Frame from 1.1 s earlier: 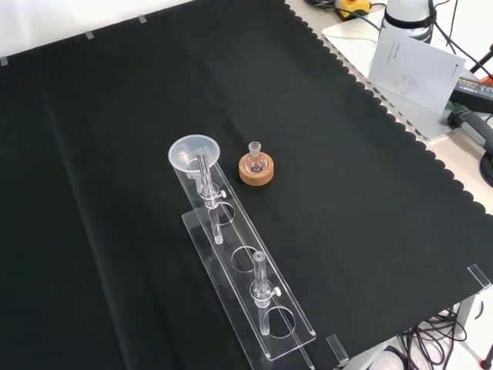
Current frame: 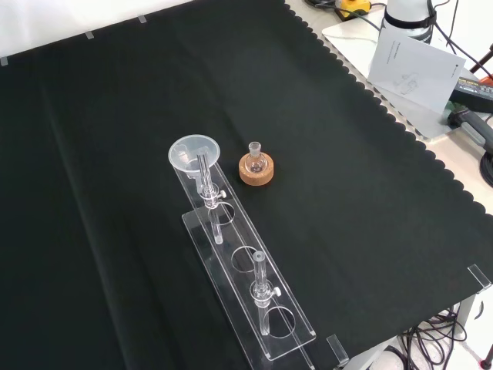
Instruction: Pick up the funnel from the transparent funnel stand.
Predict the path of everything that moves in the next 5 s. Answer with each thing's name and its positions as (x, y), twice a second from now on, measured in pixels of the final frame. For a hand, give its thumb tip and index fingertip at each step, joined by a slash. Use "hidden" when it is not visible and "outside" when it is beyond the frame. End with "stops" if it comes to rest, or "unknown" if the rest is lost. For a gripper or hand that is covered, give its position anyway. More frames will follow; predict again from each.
white five-fingered robot hand: outside outside outside (228, 69)/(158, 59) (235, 83)/(159, 76) (246, 111)/(168, 110) (251, 129)/(173, 133) (249, 138)/(170, 143) (243, 146)/(165, 152) (238, 154)/(159, 161) (236, 158)/(158, 165)

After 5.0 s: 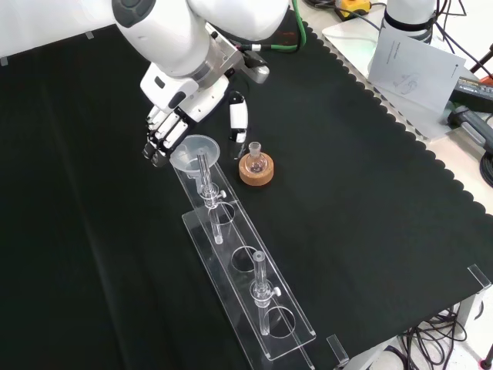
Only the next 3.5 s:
translucent plastic funnel: (194, 158) (194, 158) (194, 158) (195, 156) (198, 144) (200, 122) (215, 90) (226, 65)
white five-fingered robot hand: (236, 158)/(158, 165) (231, 163)/(156, 171) (232, 165)/(156, 173) (231, 164)/(159, 170) (231, 153)/(161, 154) (233, 133)/(159, 127) (248, 102)/(173, 93) (259, 78)/(183, 65)

